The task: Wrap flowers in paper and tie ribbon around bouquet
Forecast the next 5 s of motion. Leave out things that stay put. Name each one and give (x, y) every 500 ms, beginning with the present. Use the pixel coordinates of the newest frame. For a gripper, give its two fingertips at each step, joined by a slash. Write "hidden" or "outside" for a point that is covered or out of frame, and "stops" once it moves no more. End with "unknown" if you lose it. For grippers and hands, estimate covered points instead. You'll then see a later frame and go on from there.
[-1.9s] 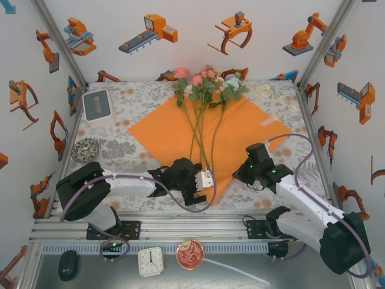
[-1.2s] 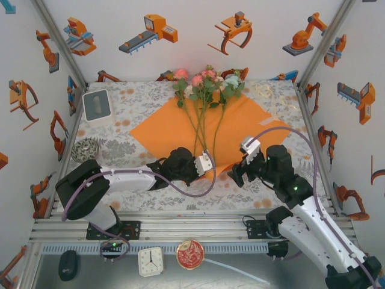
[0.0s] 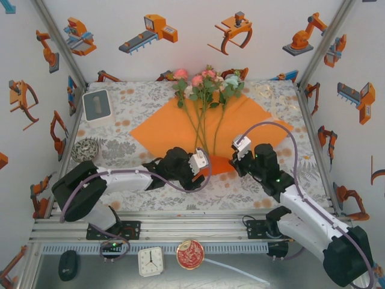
orange wrapping paper: (211, 134) (213, 135) (209, 141) (211, 143) stops
robot's left gripper: (200, 167)/(206, 180) (202, 173)/(202, 173) (196, 182)/(196, 182) (195, 174)/(195, 174) (187, 163)/(191, 166) (184, 153)/(193, 159) (197, 168)/(206, 177) (205, 165)/(205, 165) (204, 164)/(204, 164) (206, 158)/(209, 161) (196, 150)/(205, 158)
robot's right gripper: (228, 155)/(228, 155) (236, 150)/(236, 150) (236, 165)/(236, 165) (238, 162)/(238, 162) (236, 154)/(244, 154) (234, 146)/(245, 145) (225, 159)/(242, 157) (234, 162)/(249, 161) (221, 162)/(233, 163) (219, 158)/(231, 161) (221, 159)/(234, 162)

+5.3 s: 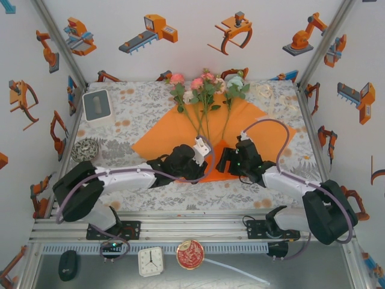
robot's left gripper: (203, 163)/(208, 168) (198, 166)/(202, 168) (197, 167)/(200, 169) (194, 168)/(199, 172) (189, 164)/(198, 170) (151, 146)/(160, 145) (115, 141)/(126, 134) (124, 135)/(133, 130) (123, 139)/(134, 133) (121, 141)/(132, 134) (124, 139)/(134, 133)
robot's right gripper: (221, 159)/(235, 162) (215, 157)/(226, 162) (232, 162)/(246, 169) (255, 162)/(267, 172) (235, 160)/(246, 167) (216, 150)/(228, 153) (206, 144)/(216, 145) stops

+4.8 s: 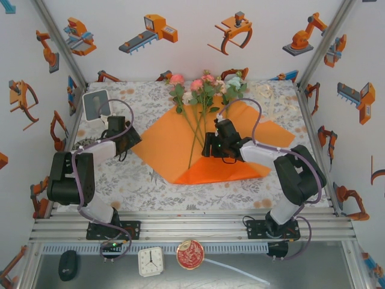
orange wrapping paper: (211, 142) (214, 142) (218, 141) (223, 140) (228, 140) stops
robot's left gripper: (122, 139)/(133, 132) (133, 139)/(142, 132) (153, 135)/(154, 134) (164, 120)/(165, 119) (178, 117)/(180, 116) (187, 116)/(189, 116) (192, 117)/(194, 116) (181, 109)/(193, 108) (175, 114)/(179, 113) (187, 119)/(190, 119) (185, 119)/(190, 119)
robot's right gripper: (205, 145)/(215, 146) (205, 145)/(215, 146) (205, 146)/(216, 147) (193, 156)/(204, 156) (188, 170)/(202, 168) (178, 166)/(190, 166) (192, 166)/(196, 167) (201, 168)/(202, 169) (201, 167)/(208, 169) (203, 156)/(214, 155) (186, 166)/(192, 164)

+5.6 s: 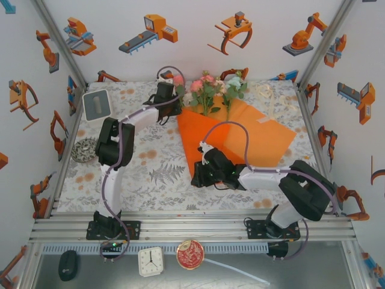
orange wrapping paper: (230, 141) (230, 141) (230, 141) (230, 141) (230, 141) (230, 141) (230, 141) (229, 140) (223, 138) (212, 138) (213, 139)
robot's left gripper: (176, 103)/(181, 102) (169, 100)/(176, 100) (189, 137)/(195, 139) (209, 161)/(215, 163) (213, 162)/(219, 164) (214, 162)/(219, 164) (213, 162)/(219, 164) (213, 162)/(219, 163) (213, 162)/(219, 164) (213, 161)/(219, 163) (207, 151)/(213, 153)
robot's right gripper: (191, 174)/(197, 172) (203, 150)/(211, 151) (214, 140)/(224, 143) (267, 145)/(282, 160) (257, 168)/(270, 181) (260, 167)/(264, 171) (259, 163)/(268, 175) (263, 166)/(263, 166) (252, 155)/(252, 155) (230, 151)/(230, 151) (229, 149)/(229, 149)

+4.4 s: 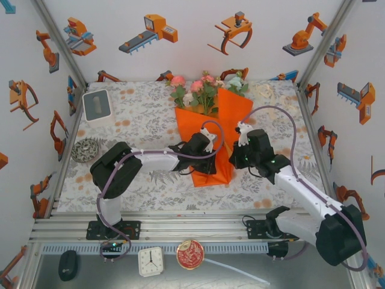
orange wrapping paper: (212, 137) (213, 139) (211, 139) (207, 139) (206, 138) (206, 139) (205, 139) stops
robot's left gripper: (213, 162)/(219, 164) (211, 150)/(217, 152) (198, 161)/(204, 163) (200, 162)/(207, 163) (193, 153)/(199, 154) (182, 144)/(189, 142) (191, 148)/(198, 146) (195, 155)/(199, 155) (194, 156)/(199, 156) (206, 164)/(210, 164) (204, 171)/(208, 172)
robot's right gripper: (230, 151)/(230, 151) (230, 149)/(230, 149) (224, 148)/(224, 148) (209, 155)/(209, 155) (208, 157)/(208, 157) (199, 162)/(204, 161) (195, 164)/(200, 164) (209, 148)/(215, 148) (216, 159)/(222, 160) (215, 160)/(221, 161) (215, 155)/(221, 157)

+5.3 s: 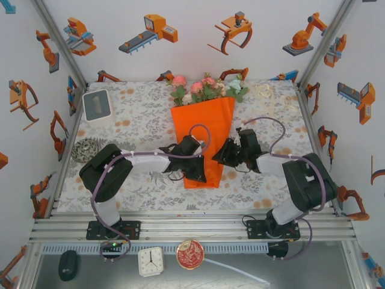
robot's left gripper: (204, 172)/(207, 172) (204, 172)/(207, 172) (202, 169)/(206, 170) (210, 148)/(215, 149) (215, 165)/(219, 167) (213, 167)/(217, 168) (211, 167)/(217, 168) (209, 151)/(218, 153) (200, 143)/(210, 146) (173, 142)/(179, 142) (183, 164)/(185, 164)
robot's right gripper: (217, 151)/(223, 154) (222, 131)/(226, 135) (226, 110)/(230, 114) (233, 106)/(237, 109) (231, 120)/(235, 125) (226, 123)/(230, 127) (233, 102)/(236, 107) (242, 95)/(246, 100) (250, 100)/(257, 104) (208, 145)/(213, 146) (192, 167)/(197, 167)

